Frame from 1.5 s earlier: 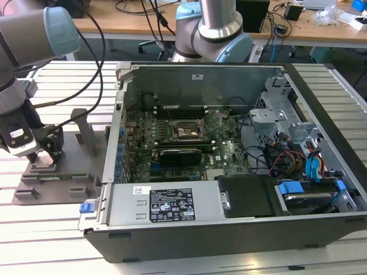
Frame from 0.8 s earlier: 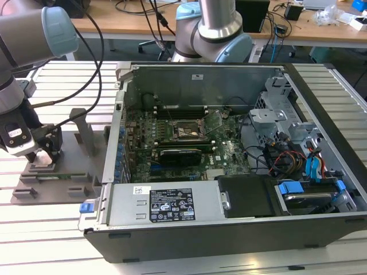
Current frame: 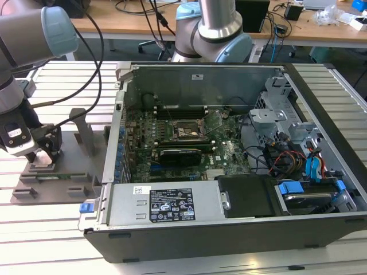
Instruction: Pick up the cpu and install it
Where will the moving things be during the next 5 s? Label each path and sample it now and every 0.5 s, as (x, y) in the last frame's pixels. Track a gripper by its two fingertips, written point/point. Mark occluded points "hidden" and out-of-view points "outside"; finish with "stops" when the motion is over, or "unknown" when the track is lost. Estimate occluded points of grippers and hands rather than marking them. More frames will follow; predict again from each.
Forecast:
silver square CPU: (44, 159) (41, 156) (38, 153) (36, 150) (33, 147) (31, 144) (29, 142) (27, 139) (25, 136) (23, 132) (21, 129)
gripper: (54, 161)/(34, 163) (53, 159)/(32, 160) (51, 156)/(30, 157) (49, 153)/(28, 154) (47, 149)/(25, 151) (45, 147)/(23, 148) (43, 144)/(21, 145) (41, 141)/(19, 142) (40, 138)/(17, 139) (37, 134)/(14, 135) (35, 131)/(11, 132)

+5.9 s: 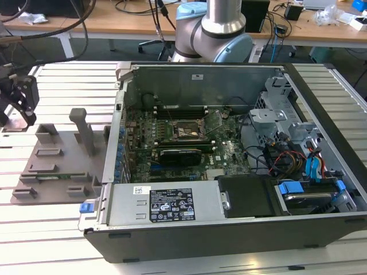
silver square CPU: (17, 123) (14, 120) (12, 116) (9, 113) (7, 109) (5, 106) (4, 104) (3, 102) (9, 101) (17, 101) (24, 101)
gripper: (32, 126)/(7, 126) (30, 122)/(5, 123) (28, 119)/(2, 120) (26, 116)/(0, 117) (23, 112)/outside (21, 108)/outside (19, 105)/outside (19, 105)/outside (24, 105)/outside (35, 105)/(8, 106) (43, 105)/(16, 106)

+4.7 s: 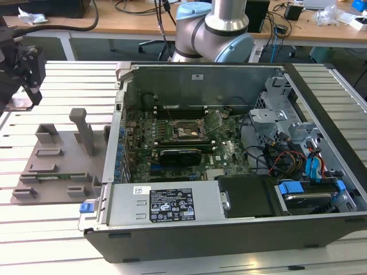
silver square CPU: (20, 101) (26, 101) (33, 101) (37, 101) (43, 101) (50, 101) (58, 101) (64, 101) (70, 101) (78, 101) (87, 101)
gripper: (38, 105)/(11, 106) (45, 105)/(19, 106) (51, 105)/(25, 106) (55, 105)/(29, 106) (61, 105)/(35, 106) (66, 105)/(41, 105) (75, 105)/(49, 105) (80, 105)/(55, 105) (86, 105)/(62, 105) (92, 105)/(67, 105) (101, 104)/(77, 105)

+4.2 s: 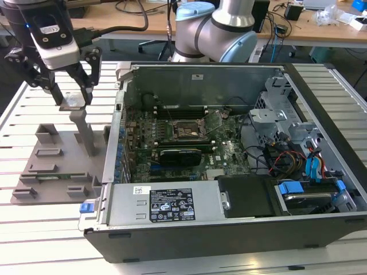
silver square CPU: (73, 101) (81, 101) (91, 101) (101, 101) (109, 101) (117, 101) (122, 101) (127, 101) (132, 101) (138, 101) (143, 101)
gripper: (89, 105)/(64, 105) (95, 104)/(70, 105) (106, 104)/(81, 105) (117, 104)/(93, 105) (125, 104)/(101, 104) (131, 104)/(107, 104) (135, 104)/(112, 104) (140, 104)/(116, 104) (144, 104)/(121, 104) (149, 104)/(126, 104) (155, 104)/(132, 104)

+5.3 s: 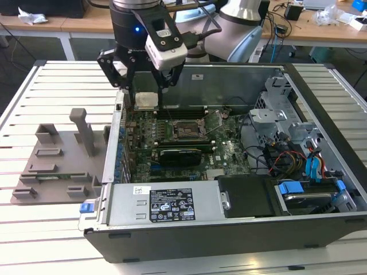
silver square CPU: (146, 101) (150, 101) (154, 102) (158, 102) (162, 103) (167, 104) (171, 104) (175, 105) (178, 105) (182, 105) (184, 106)
gripper: (158, 104)/(135, 104) (162, 104)/(139, 104) (166, 104)/(143, 104) (171, 104)/(148, 104) (174, 104)/(152, 105) (177, 105)/(155, 106) (181, 106)/(160, 107) (185, 107)/(164, 107) (188, 107)/(167, 108) (191, 108)/(171, 108) (194, 108)/(173, 109)

